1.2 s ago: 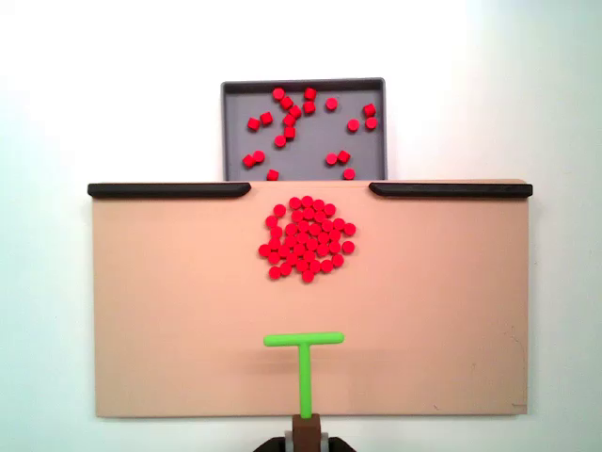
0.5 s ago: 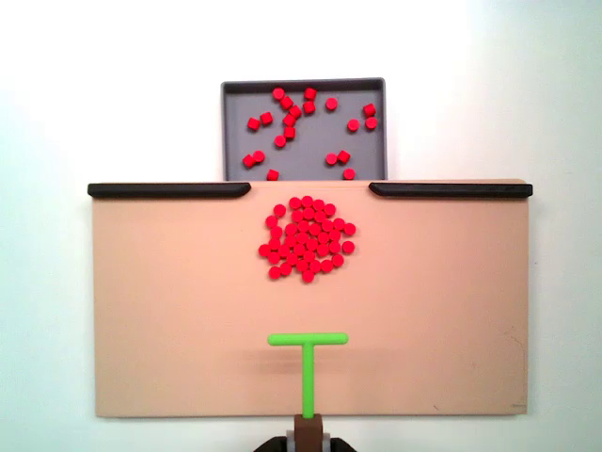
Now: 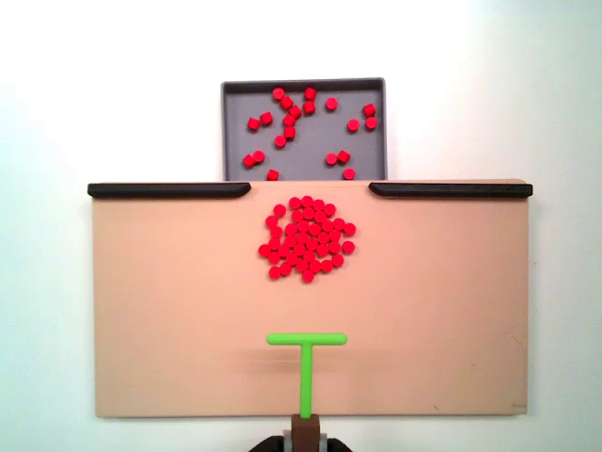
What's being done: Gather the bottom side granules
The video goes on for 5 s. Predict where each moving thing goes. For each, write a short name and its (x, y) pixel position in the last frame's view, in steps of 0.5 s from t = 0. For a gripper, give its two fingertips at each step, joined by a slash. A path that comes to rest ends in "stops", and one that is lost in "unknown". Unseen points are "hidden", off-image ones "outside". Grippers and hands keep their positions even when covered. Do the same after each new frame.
green T-shaped pusher: (306, 393) (315, 393) (311, 384) (301, 365) (297, 355) (297, 343) (300, 331) (301, 322) (303, 314) (305, 307) (307, 314)
pile of red granules: (307, 239) (307, 239) (307, 239) (307, 239) (307, 239) (307, 239) (307, 238) (306, 235) (306, 231) (306, 226) (307, 222)
black robot gripper: (286, 436)/(325, 438) (296, 437)/(336, 438) (292, 423)/(330, 424) (282, 398)/(319, 399) (279, 387)/(315, 387) (281, 374)/(316, 374) (283, 362)/(318, 362) (285, 352)/(320, 353) (285, 345)/(321, 347) (286, 337)/(322, 340) (286, 346)/(323, 350)

